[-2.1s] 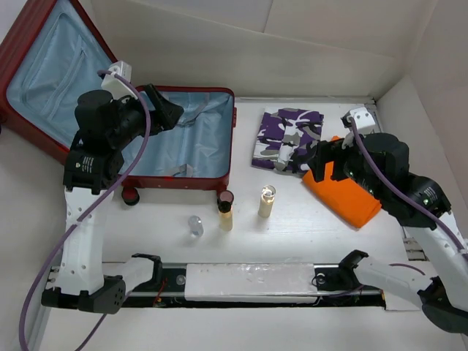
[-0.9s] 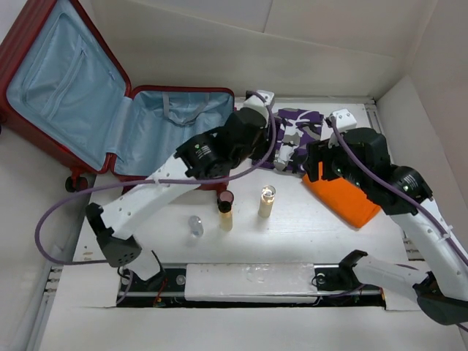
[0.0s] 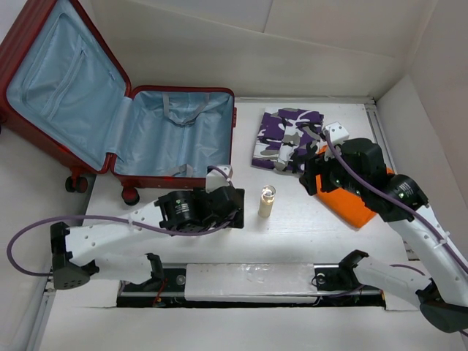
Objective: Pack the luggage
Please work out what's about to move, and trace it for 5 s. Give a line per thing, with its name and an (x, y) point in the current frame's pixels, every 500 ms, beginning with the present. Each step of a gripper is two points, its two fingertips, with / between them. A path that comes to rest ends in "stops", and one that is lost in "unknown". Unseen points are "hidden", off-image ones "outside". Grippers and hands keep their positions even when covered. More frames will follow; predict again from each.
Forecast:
frosted yellow bottle with gold cap: (226, 217) (226, 217) (226, 217) (230, 214) (221, 174) (209, 140) (214, 146) stops
robot's left gripper: (214, 214)/(241, 217) (211, 200)/(235, 199) (216, 204)/(238, 204) (222, 207)/(234, 208) (223, 145)/(236, 143) (201, 120)/(213, 118) (204, 130)/(215, 129) (207, 124)/(217, 123) (209, 124)/(218, 123) (206, 123)/(226, 121) (245, 149)/(268, 156)
robot's right gripper: (301, 178)/(321, 169) (299, 180)/(318, 171) (299, 180)/(319, 171) (299, 181)/(318, 172) (299, 181)/(318, 172) (300, 183)/(318, 173) (299, 186)/(317, 175) (294, 186)/(312, 176) (292, 184)/(311, 175) (294, 179)/(313, 171) (315, 162)/(342, 158)

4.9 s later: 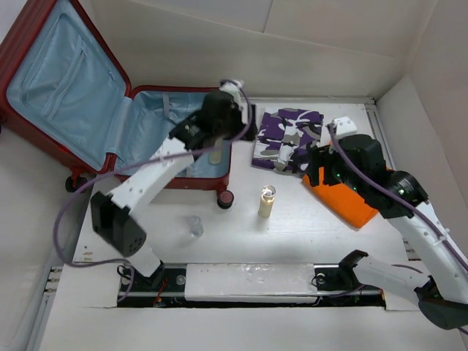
cream lotion pump bottle: (267, 201) (267, 201) (267, 201) (263, 200) (185, 120) (172, 144) (174, 147) (182, 145) stops
robot's left gripper: (232, 128)/(256, 130) (255, 186)/(280, 196) (261, 194)/(275, 200) (258, 189)/(269, 193) (174, 115)/(186, 110) (161, 141)/(172, 138) (166, 131)/(176, 129) (173, 131)/(188, 128) (173, 131)/(195, 127) (177, 205)/(198, 201) (187, 215)/(207, 215)
robot's right gripper: (308, 169)/(330, 163) (320, 166)/(347, 162) (318, 171)/(344, 167) (316, 174)/(340, 169) (312, 178)/(335, 172) (309, 179)/(332, 173) (304, 180)/(326, 173) (304, 179)/(327, 173) (301, 177)/(324, 172) (291, 182)/(313, 175) (290, 185)/(311, 178)

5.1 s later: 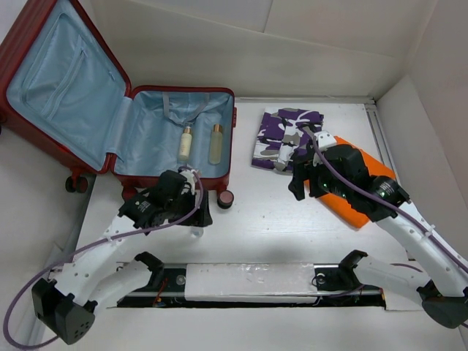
small clear bottle: (196, 226) (198, 227) (204, 201) (215, 159) (165, 124) (148, 138) (144, 142) (143, 143) (143, 143) (146, 141) (152, 137)
robot's left gripper: (191, 219)/(211, 221) (190, 220)/(204, 220) (193, 219)/(200, 219) (206, 157)/(215, 156) (162, 115)/(169, 112) (140, 131)/(146, 129) (138, 115)/(156, 109) (170, 128)/(173, 127) (133, 137)/(135, 136) (139, 117)/(141, 116) (181, 111)/(185, 109)
robot's right gripper: (290, 186)/(311, 178) (291, 186)/(312, 178) (292, 186)/(313, 179) (293, 187)/(314, 179) (289, 192)/(309, 183) (290, 192)/(310, 183) (292, 191)/(313, 184) (305, 182)/(305, 182) (305, 188)/(305, 188) (301, 190)/(301, 190) (304, 180)/(304, 180)

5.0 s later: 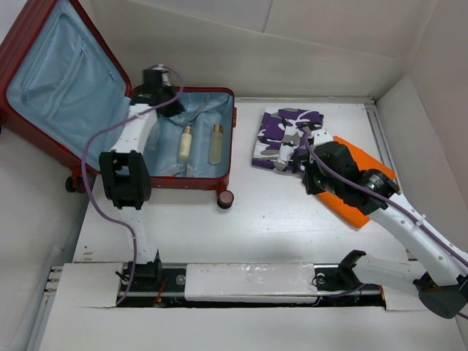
folded orange garment: (349, 181) (349, 181) (349, 181) (350, 181) (348, 182) (344, 188) (334, 204) (335, 202) (332, 196) (252, 150) (178, 137)
robot's left gripper: (181, 111)/(185, 109) (302, 154)/(307, 154) (327, 206)/(331, 206) (322, 211)/(339, 203) (329, 201)/(341, 192) (322, 204)/(324, 203) (293, 220)/(311, 215) (314, 212)/(316, 211) (303, 200)/(306, 200) (225, 124)/(228, 123) (141, 118)/(143, 116)
robot's right gripper: (304, 180)/(304, 180) (333, 160)/(347, 161) (345, 168)/(371, 170) (343, 184)/(367, 183) (340, 188)/(362, 184) (328, 188)/(348, 182) (315, 182)/(334, 176) (317, 180)/(337, 173) (325, 174)/(346, 167) (323, 164)/(345, 158) (323, 162)/(346, 156)

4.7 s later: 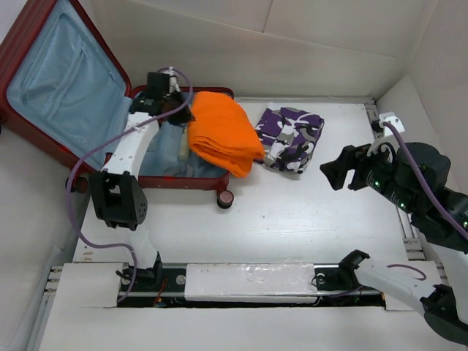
folded orange garment: (223, 132) (159, 140) stops
folded purple camouflage garment: (284, 140) (284, 140) (284, 140) (284, 140) (284, 140) (283, 139) (285, 133) (269, 127) (239, 128) (198, 134) (181, 137)
robot's left gripper: (191, 118)/(193, 117) (126, 133)/(140, 122) (182, 103)/(207, 92) (291, 173)/(293, 172) (275, 179)/(288, 167) (272, 169)/(280, 154) (273, 155)/(274, 153) (271, 140)/(274, 139) (164, 111)/(166, 110) (135, 126)/(147, 118) (74, 122)/(89, 97)
robot's right gripper: (322, 164)/(344, 157) (323, 161)/(346, 156) (323, 170)/(334, 168) (329, 182)/(352, 177) (328, 196)/(351, 189) (330, 203)/(352, 194) (333, 204)/(354, 194) (328, 201)/(348, 191) (324, 193)/(344, 183) (323, 190)/(344, 182) (314, 199)/(315, 198)

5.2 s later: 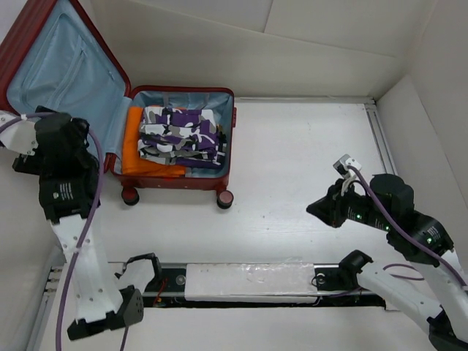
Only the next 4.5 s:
red hard-shell suitcase: (113, 111) (114, 110) (116, 110) (130, 110) (165, 129) (165, 129) (165, 129) (165, 129) (190, 135) (228, 145)
robot's left gripper: (52, 152)/(67, 121) (23, 162)/(38, 131) (28, 138)/(37, 121) (93, 118)/(95, 115) (241, 188)/(265, 193) (208, 106)/(227, 98) (142, 116)/(143, 114) (86, 99)/(88, 94) (127, 131)/(128, 130) (182, 184)/(184, 183)
robot's right gripper: (306, 208)/(307, 206) (297, 223)/(307, 207) (296, 222)/(306, 206) (296, 221)/(307, 207) (291, 218)/(301, 207) (301, 200)/(301, 200) (293, 183)/(293, 183) (271, 170)/(275, 169) (261, 138)/(275, 135) (291, 111)/(294, 111)

